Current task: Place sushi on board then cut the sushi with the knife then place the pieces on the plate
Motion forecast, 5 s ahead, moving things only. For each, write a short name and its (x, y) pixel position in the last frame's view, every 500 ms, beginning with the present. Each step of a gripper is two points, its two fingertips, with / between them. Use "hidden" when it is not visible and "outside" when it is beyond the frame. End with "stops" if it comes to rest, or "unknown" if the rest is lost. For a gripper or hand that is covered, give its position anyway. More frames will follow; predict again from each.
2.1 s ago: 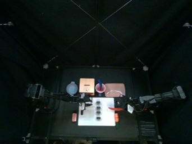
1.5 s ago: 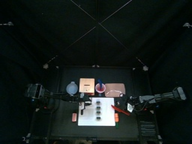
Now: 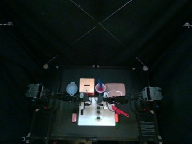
dark sushi piece: (98, 103) (98, 103) (102, 100) (107, 94) (109, 90) stops
dark sushi piece: (98, 108) (98, 108) (98, 108) (98, 108) (98, 108) (98, 108) (98, 108) (98, 108) (98, 108) (104, 99) (114, 91)
robot's right gripper: (98, 105)/(98, 98) (97, 105)/(97, 100) (100, 102)/(100, 98) (107, 93)/(109, 90) (107, 91)/(110, 87) (105, 96)/(107, 91) (100, 108)/(101, 102) (98, 111)/(99, 104) (98, 110)/(98, 106) (104, 102)/(105, 98) (113, 92)/(115, 89)

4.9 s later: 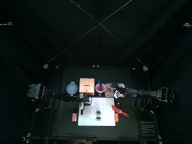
dark sushi piece: (98, 113) (98, 113) (98, 113) (98, 113) (98, 113) (98, 112) (110, 95) (117, 88) (119, 88) hidden (119, 88)
robot's right gripper: (113, 93)/(114, 90) (112, 92)/(115, 88) (106, 102)/(107, 97) (100, 114)/(100, 107) (98, 115)/(98, 109) (98, 113)/(99, 109) (109, 96)/(111, 93) (116, 89)/(118, 87) (115, 89)/(119, 86) (107, 103)/(108, 97) (101, 120)/(100, 114)

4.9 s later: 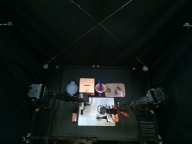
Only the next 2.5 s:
dark sushi piece: (98, 118) (100, 114) (102, 110) (109, 100) (119, 92) (122, 91)
robot's right gripper: (101, 119)/(101, 112) (98, 122)/(98, 116) (98, 118)/(98, 114) (108, 102)/(109, 98) (120, 92)/(122, 90) (120, 92)/(122, 90)

